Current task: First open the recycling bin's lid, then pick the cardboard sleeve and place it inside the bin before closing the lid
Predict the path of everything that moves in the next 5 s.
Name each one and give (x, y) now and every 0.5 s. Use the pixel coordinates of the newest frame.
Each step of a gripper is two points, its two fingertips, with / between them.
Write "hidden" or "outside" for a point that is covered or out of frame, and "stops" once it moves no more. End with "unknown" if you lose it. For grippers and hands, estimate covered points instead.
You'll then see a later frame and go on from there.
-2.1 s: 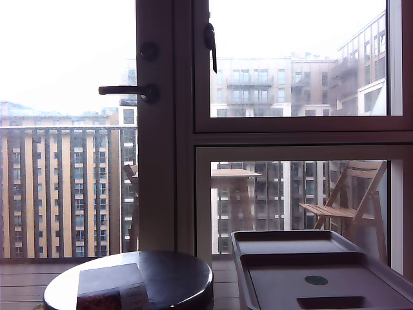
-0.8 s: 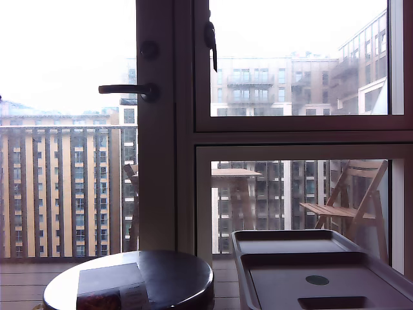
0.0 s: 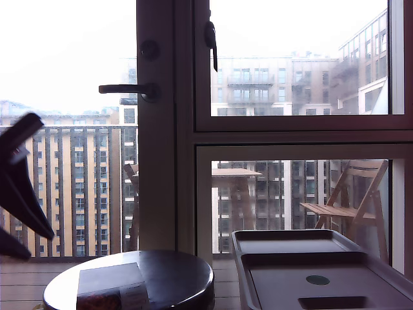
printed cardboard sleeve: (112, 290) (112, 290) (112, 290) (112, 290) (115, 290) (120, 289) (130, 283) (139, 271) (138, 266) (137, 264) (137, 259)
left gripper: (52, 238)/(28, 257) (91, 274)/(50, 309) (97, 298)/(54, 309) (109, 289)/(67, 309) (109, 294)/(80, 309) (100, 302)/(92, 308) (114, 290)/(111, 293) (120, 259)/(118, 263) (119, 252)/(116, 256) (118, 250)/(116, 254) (119, 247)/(116, 251)
right gripper: outside (399, 95)/(405, 101) (399, 92)/(404, 99) (398, 90)/(403, 97) (398, 90)/(403, 97) (398, 91)/(403, 98) (402, 98)/(407, 105) (402, 115)/(407, 122) (383, 170)/(390, 175) (361, 220)/(368, 237) (354, 254)/(363, 271)

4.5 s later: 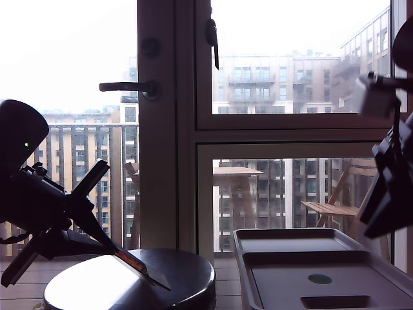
printed cardboard sleeve: (137, 264) (137, 259) (137, 255) (137, 254) (138, 252) (138, 251) (138, 251) (138, 251) (145, 248) (180, 237) (234, 220)
grey recycling bin lid: (318, 281) (318, 281) (318, 281) (318, 281) (318, 281) (318, 274) (317, 251) (311, 198) (308, 186) stops
left gripper: (118, 250)/(116, 254) (119, 247)/(116, 251) (119, 244)/(117, 248) (120, 243)/(117, 247) (121, 241)/(118, 245) (121, 240)/(119, 244) (121, 240)/(119, 244) (122, 240)/(119, 244) (129, 237)/(126, 241) (161, 221)/(158, 225) (219, 204)/(216, 209)
right gripper: (361, 220)/(368, 237) (354, 254)/(363, 271) (347, 286)/(358, 301) (341, 306)/(352, 308) (339, 309)/(347, 309) (336, 301)/(342, 305) (329, 261)/(334, 267) (312, 174)/(316, 179) (306, 150)/(309, 155) stops

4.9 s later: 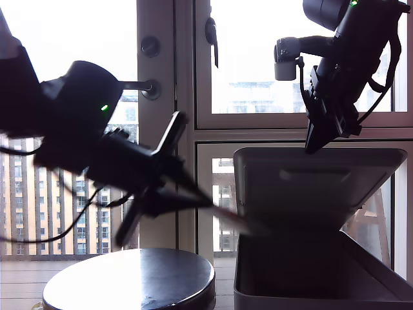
grey recycling bin lid: (308, 187) (308, 187) (308, 187) (308, 187) (308, 187) (308, 188) (311, 192) (313, 207) (315, 239) (314, 273) (313, 280)
left gripper: (213, 202)/(210, 206) (244, 210)/(241, 222) (276, 218)/(271, 238) (288, 229)/(283, 251) (270, 246)/(266, 258) (247, 252)/(244, 255) (200, 208)/(197, 211) (172, 176)/(168, 179) (172, 161)/(168, 164) (166, 165)/(161, 169) (162, 152)/(158, 156)
right gripper: (306, 150)/(309, 154) (306, 150)/(309, 154) (306, 150)/(309, 154) (306, 150)/(309, 154) (305, 150)/(309, 154) (306, 152)/(310, 156) (311, 160)/(315, 165) (314, 184)/(318, 189) (314, 231)/(318, 235) (314, 259)/(319, 263) (304, 244)/(309, 248)

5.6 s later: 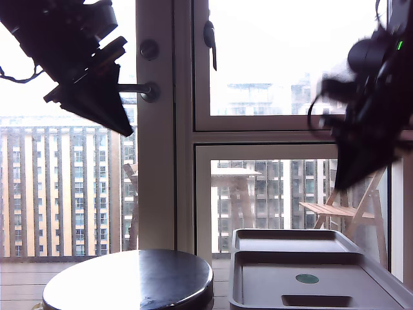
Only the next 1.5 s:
left gripper: (132, 132)/(128, 136) (62, 149)/(58, 152) (23, 118)/(19, 123) outside
right gripper: (336, 187)/(339, 191) (369, 104)/(373, 108) outside outside

